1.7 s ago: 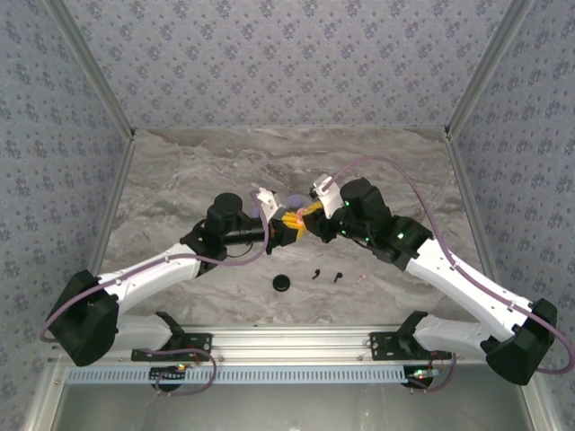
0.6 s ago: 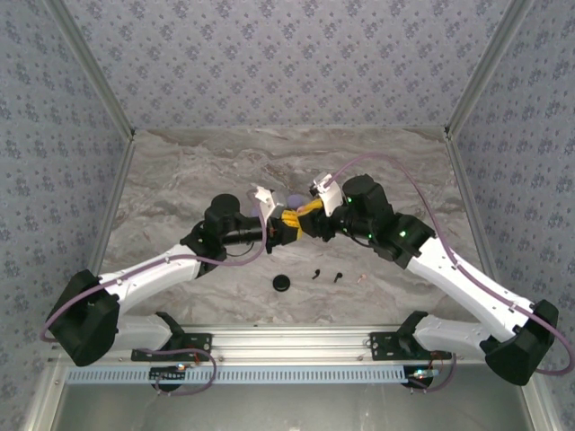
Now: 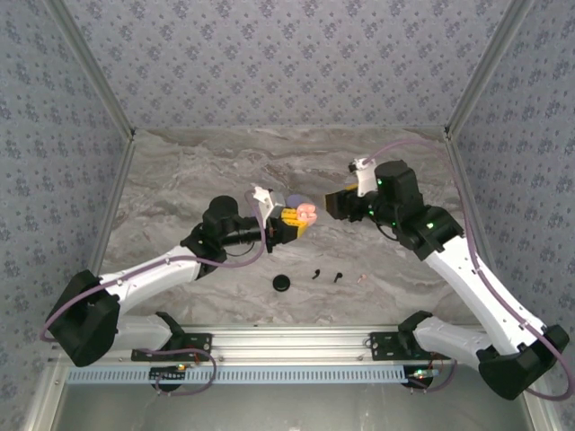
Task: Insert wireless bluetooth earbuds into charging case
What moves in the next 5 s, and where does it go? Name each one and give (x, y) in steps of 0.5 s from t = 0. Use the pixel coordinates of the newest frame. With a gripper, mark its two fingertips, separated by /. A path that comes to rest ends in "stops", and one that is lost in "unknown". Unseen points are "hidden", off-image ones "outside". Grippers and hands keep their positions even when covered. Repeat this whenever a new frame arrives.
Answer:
robot's right gripper: (328, 197)/(347, 190) (363, 257)/(380, 261) (358, 270)/(372, 273) (358, 275)/(368, 277) (358, 268)/(364, 269) (331, 207)/(337, 206) (309, 201)/(315, 200) (302, 201)/(309, 199) (302, 203)/(308, 202) (302, 205)/(308, 204) (301, 208)/(310, 206)

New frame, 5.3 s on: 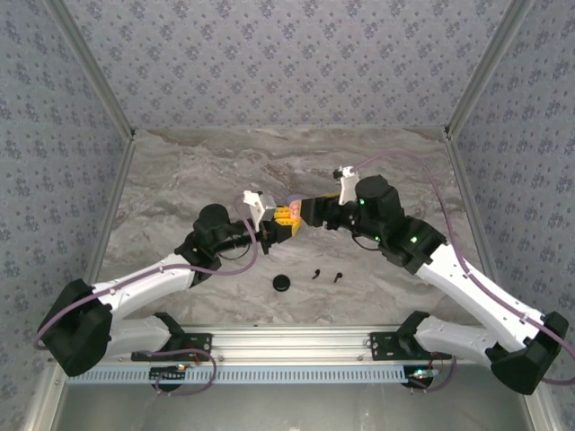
pink charging case: (298, 211) hidden hidden (302, 217) (308, 225) (304, 234) stops
robot's left gripper: (298, 215)/(300, 219) (299, 216)/(301, 221) (299, 217)/(301, 221) (302, 216)/(304, 220) (305, 229)/(309, 230) (300, 232)/(308, 234) (291, 219)/(303, 223) (243, 205)/(259, 205) (237, 210)/(253, 210) stops
robot's right gripper: (302, 202)/(320, 199) (289, 208)/(305, 203) (292, 211)/(305, 203) (305, 212)/(329, 203) (343, 204)/(371, 204) (342, 210)/(368, 213) (327, 233)/(354, 231) (287, 277)/(314, 268) (269, 285)/(294, 274) (274, 288)/(292, 280) (279, 269)/(292, 261)

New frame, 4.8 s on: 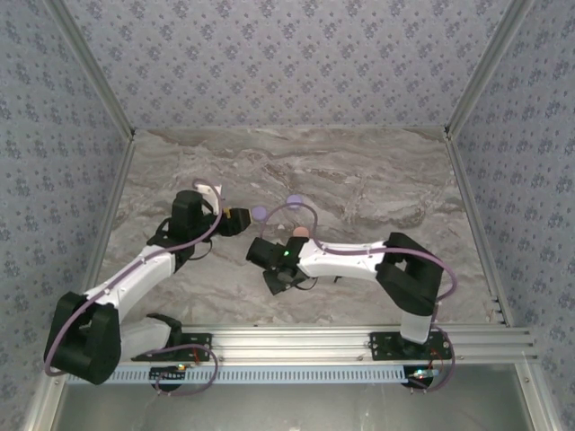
robot's left gripper: (234, 212)/(250, 212) (245, 203)/(256, 208) (267, 205)/(276, 213) (289, 214)/(293, 218) (292, 215)/(294, 218) (286, 216)/(288, 219) (289, 214)/(290, 218) (290, 216)/(291, 220) (284, 224)/(285, 227) (280, 227)/(281, 230) (280, 229)/(281, 232)
robot's right gripper: (277, 283)/(291, 276) (290, 232)/(302, 221) (292, 221)/(301, 207) (290, 222)/(299, 208) (292, 228)/(308, 202) (307, 224)/(329, 193) (302, 215)/(321, 192) (303, 206)/(323, 185) (327, 209)/(350, 201) (340, 262)/(358, 263) (332, 276)/(347, 276)

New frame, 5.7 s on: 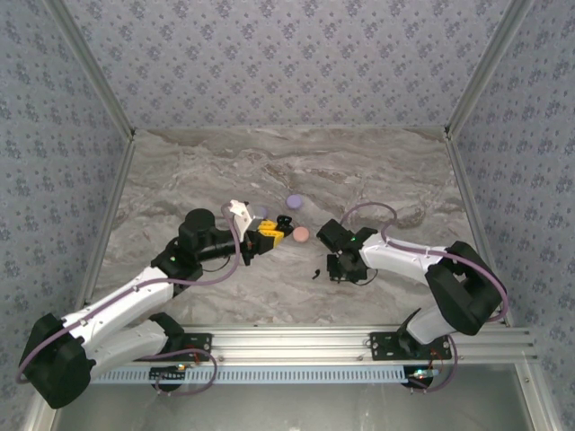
black charging case: (284, 225) (287, 224) (295, 222) (302, 221) (302, 220) (302, 219) (301, 217) (299, 216) (296, 214) (278, 211) (271, 212)
black earbud: (339, 278) (337, 275) hidden hidden hidden hidden hidden hidden (295, 248) stops
robot's left gripper: (280, 229)/(281, 232) (281, 227)/(282, 230) (293, 224)/(294, 228) (298, 224)/(299, 228) (298, 224)/(300, 227) (298, 223)/(300, 227) (298, 221)/(300, 225) (298, 220)/(299, 223) (293, 218)/(295, 221) (271, 211)/(273, 213) (269, 215)/(272, 217)
robot's right gripper: (338, 276)/(345, 277) (334, 261)/(340, 261) (319, 220)/(325, 219) (312, 214)/(318, 213) (308, 215)/(314, 214) (306, 217)/(312, 217) (309, 216)/(314, 216) (316, 214)/(323, 214) (327, 217)/(338, 218) (315, 258)/(332, 257) (309, 259)/(323, 258)

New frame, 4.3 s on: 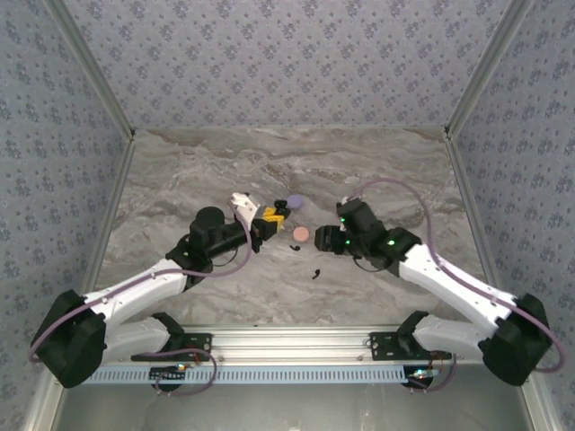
black earbud: (316, 274) (316, 274) (316, 274) (316, 274) hidden hidden hidden hidden hidden hidden (290, 207)
robot's right gripper: (319, 238)/(337, 239) (314, 267)/(328, 266) (311, 224)/(326, 222) (304, 218)/(318, 216) (317, 265)/(333, 266) (310, 271)/(323, 272) (304, 269)/(316, 269) (307, 272)/(316, 271) (309, 266)/(314, 265) (311, 211)/(316, 208) (294, 206)/(298, 203)

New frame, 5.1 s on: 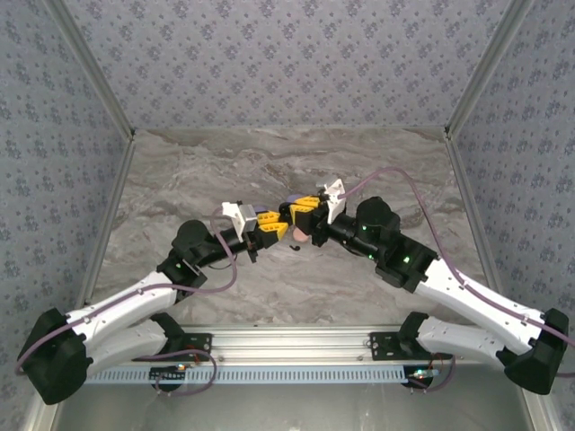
robot's right gripper: (292, 207)/(296, 203) (288, 207)/(292, 204) (288, 208)/(292, 205) (289, 208)/(293, 204) (289, 212)/(293, 208) (284, 216)/(292, 209) (290, 195)/(308, 183) (307, 207)/(324, 199) (289, 209)/(307, 199) (285, 212)/(303, 203) (286, 215)/(301, 207)

